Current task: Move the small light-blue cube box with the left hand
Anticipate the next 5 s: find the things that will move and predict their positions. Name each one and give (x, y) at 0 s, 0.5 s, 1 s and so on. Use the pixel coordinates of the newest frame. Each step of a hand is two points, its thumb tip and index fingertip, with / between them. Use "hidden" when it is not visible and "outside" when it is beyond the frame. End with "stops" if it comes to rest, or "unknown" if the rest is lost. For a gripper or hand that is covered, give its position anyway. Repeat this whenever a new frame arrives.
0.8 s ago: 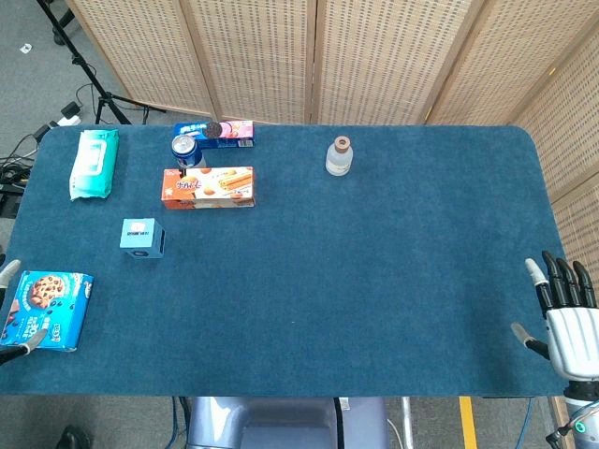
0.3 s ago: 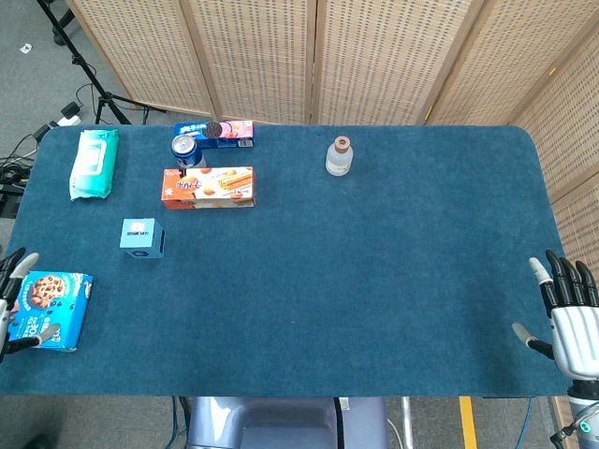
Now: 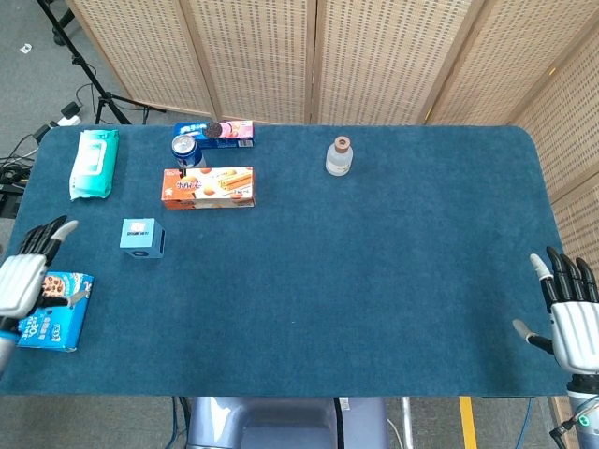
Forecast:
small light-blue cube box: (142, 239) (142, 239) (142, 239) (137, 241) (134, 274) (142, 285) (152, 273) (150, 273) (149, 269) (138, 277) (119, 306)
left robot hand: (85, 293)/(76, 223) (124, 269)/(125, 206) (141, 260)/(141, 203) (141, 257)/(142, 212) (133, 289)/(142, 248) (137, 298)/(154, 249) (143, 285)/(163, 227) (131, 299)/(152, 239) (137, 289)/(156, 240) (123, 292)/(147, 251) (112, 311)/(133, 279)

